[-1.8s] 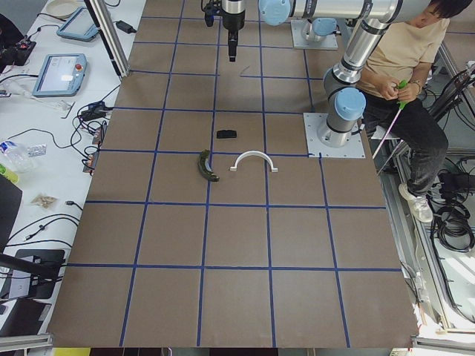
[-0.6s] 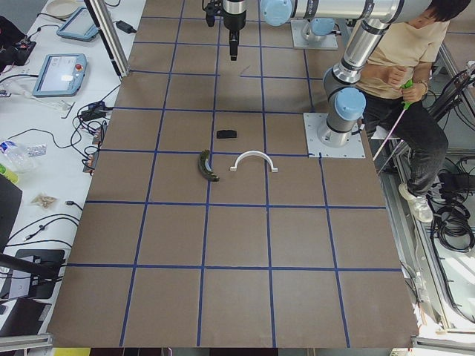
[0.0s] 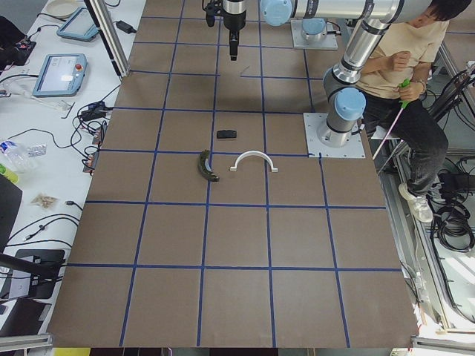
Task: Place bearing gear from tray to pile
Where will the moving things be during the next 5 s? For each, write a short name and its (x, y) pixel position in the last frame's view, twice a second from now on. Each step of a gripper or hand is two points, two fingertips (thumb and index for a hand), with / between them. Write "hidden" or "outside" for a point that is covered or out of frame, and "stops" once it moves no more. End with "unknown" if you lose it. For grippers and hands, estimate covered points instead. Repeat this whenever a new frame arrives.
hand on the left: (409, 54)/(409, 60) (407, 52)/(410, 57) (404, 50)/(412, 55) (403, 45)/(410, 50) (403, 46)/(409, 51) (403, 49)/(408, 55) (406, 40)/(411, 46) (414, 24)/(419, 27) (423, 19)/(428, 16) (426, 18)/(431, 13) (427, 18)/(431, 13)

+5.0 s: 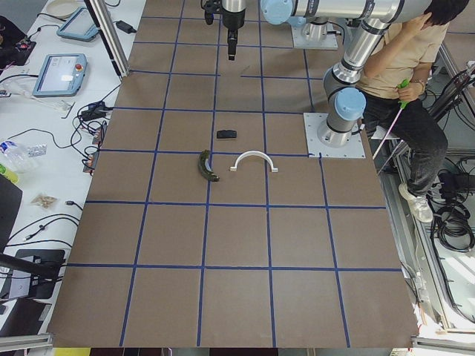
small black bearing gear A: hidden hidden hidden hidden (210, 36) (216, 49) (223, 65) (229, 79) (229, 79) (229, 79) hidden
hand on the left: (427, 18)/(431, 13) (427, 19)/(432, 14) (426, 35)/(429, 34) (424, 61)/(425, 66) (422, 87)/(421, 98) (421, 93)/(421, 105) (420, 96)/(421, 109) (419, 99)/(421, 112) (419, 98)/(421, 111) (419, 97)/(420, 111) (415, 97)/(417, 110)
hand on the right: (401, 88)/(397, 91) (401, 88)/(398, 91) (403, 90)/(400, 94) (404, 94)/(401, 98) (406, 97)/(403, 102) (411, 97)/(407, 102) (416, 97)/(412, 102) (422, 96)/(416, 102) (422, 96)/(417, 102) (421, 95)/(417, 101) (419, 93)/(413, 99)
robot's left gripper: (232, 60)/(232, 44) (232, 60)/(232, 44) (232, 60)/(232, 45) (232, 61)/(232, 45) (232, 60)/(233, 44) (232, 61)/(233, 45) (233, 61)/(233, 45) (231, 62)/(231, 46) (228, 70)/(228, 54) (226, 85)/(227, 71) (228, 86)/(228, 73)
robot's right gripper: outside outside outside (207, 7)/(206, 5) (209, 35)/(208, 33) (219, 62)/(217, 60) (227, 77)/(226, 74) (226, 75)/(221, 67) (217, 50)/(211, 40) (217, 22)/(210, 14) outside

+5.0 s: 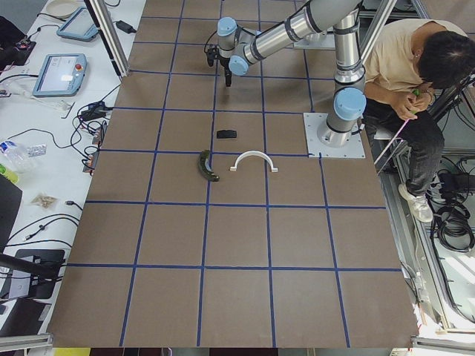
small black bearing gear A: hidden hidden hidden hidden (228, 80) hidden hidden hidden hidden (237, 145) (237, 145)
robot's left gripper: (228, 87)/(228, 73) (224, 87)/(224, 75) (227, 85)/(227, 73) (227, 85)/(228, 74) (227, 82)/(227, 79) (222, 84)/(222, 81) (220, 103)/(221, 100) (229, 132)/(231, 129) (236, 145)/(237, 141) (234, 149)/(236, 141) (226, 145)/(231, 130)
robot's right gripper: (224, 0)/outside outside outside outside outside outside outside outside outside outside outside

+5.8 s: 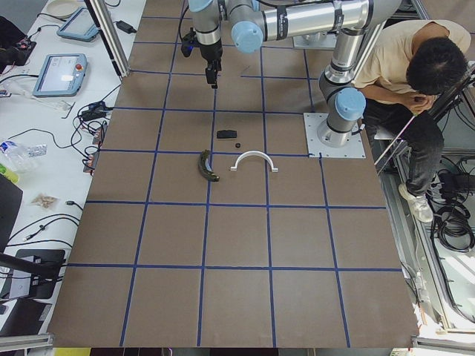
small black bearing gear B: hidden hidden (216, 35) (223, 54) (228, 68) (227, 72) (226, 77) stops
hand on the left: (424, 97)/(425, 107) (421, 99)/(422, 108) (418, 100)/(419, 108) (418, 81)/(420, 88) (418, 74)/(420, 80) (417, 84)/(419, 91) (417, 94)/(418, 102) (417, 98)/(416, 107) stops
robot's left gripper: (215, 90)/(219, 74) (221, 64)/(222, 48) (226, 55)/(226, 40) (228, 56)/(228, 41) (228, 56)/(228, 41) (228, 56)/(228, 41) (227, 59)/(227, 43) (222, 69)/(222, 55) (223, 78)/(222, 66) (228, 83)/(227, 72) (228, 85)/(228, 75)
robot's right gripper: outside (210, 15)/(206, 14) (216, 41)/(213, 38) (226, 61)/(224, 58) (229, 75)/(227, 73) (228, 80)/(227, 77) (227, 78)/(223, 70) (217, 42)/(215, 33) (227, 5)/outside outside outside

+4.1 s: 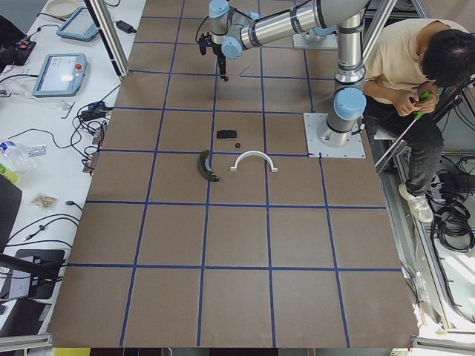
small black bearing gear B: (226, 79) (226, 79) (226, 79) (226, 79) (221, 79) (218, 87) (221, 116) (224, 129) (227, 142) (228, 146) (227, 146)
robot's left gripper: (224, 80)/(223, 68) (229, 84)/(228, 73) (228, 84)/(228, 76) (225, 82)/(225, 79) (219, 80)/(219, 77) (218, 89)/(218, 85) (222, 117)/(222, 113) (230, 145)/(230, 140) (230, 148)/(231, 143) stops

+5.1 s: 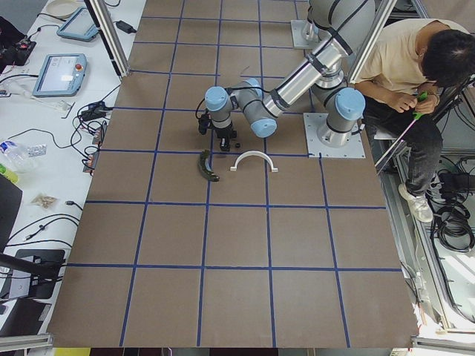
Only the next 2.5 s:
hand on the left: (416, 99)/(414, 106) (420, 96)/(418, 104) (423, 93)/(422, 102) (426, 91)/(427, 99) (423, 87)/(424, 96) (420, 84)/(421, 92)
hand on the right: (423, 98)/(416, 105) (421, 101)/(415, 107) (419, 103)/(413, 109) (417, 106)/(411, 111) (416, 101)/(410, 106) (414, 95)/(409, 100)
robot's left gripper: (228, 150)/(229, 141) (220, 141)/(223, 126) (220, 104)/(222, 89) (231, 70)/(230, 56) (227, 61)/(227, 47) (221, 58)/(223, 43)

